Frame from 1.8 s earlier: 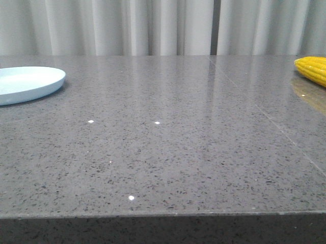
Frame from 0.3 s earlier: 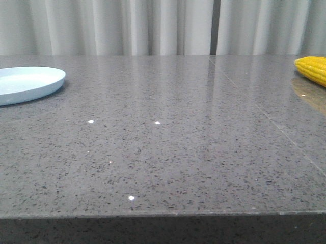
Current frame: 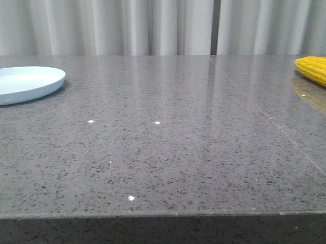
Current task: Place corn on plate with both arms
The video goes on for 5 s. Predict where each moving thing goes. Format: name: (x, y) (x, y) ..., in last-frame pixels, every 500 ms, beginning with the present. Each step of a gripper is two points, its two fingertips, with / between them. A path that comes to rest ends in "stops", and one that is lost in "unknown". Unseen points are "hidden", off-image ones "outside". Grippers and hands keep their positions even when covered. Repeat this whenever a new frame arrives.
light blue plate: (12, 85) (12, 85) (12, 85) (12, 85) (12, 85) (11, 85) (11, 80) (64, 52) (134, 49) (151, 85) (153, 97)
robot's left gripper: outside outside outside outside outside outside outside (9, 29)/(10, 28) (86, 30)/(87, 29) (108, 67)/(109, 67) (96, 69)/(114, 64)

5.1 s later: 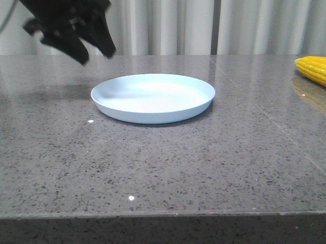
yellow corn cob: (322, 72) (322, 72) (322, 72) (322, 72) (322, 72) (322, 72) (322, 72) (322, 72) (321, 53) hidden hidden
robot's left gripper: (88, 53)/(108, 48) outside outside outside stops
robot's right gripper: outside outside outside outside outside outside outside (318, 73)/outside (322, 74)/outside outside outside

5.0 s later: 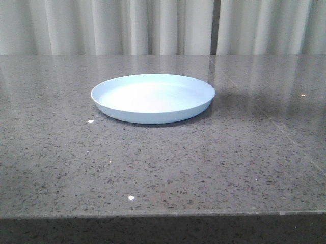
yellow corn cob: hidden (157, 64) (157, 72) (156, 79) (155, 87) stops
robot's right gripper: outside (149, 67)/(172, 65) (144, 79)/(174, 75) outside outside outside outside stops

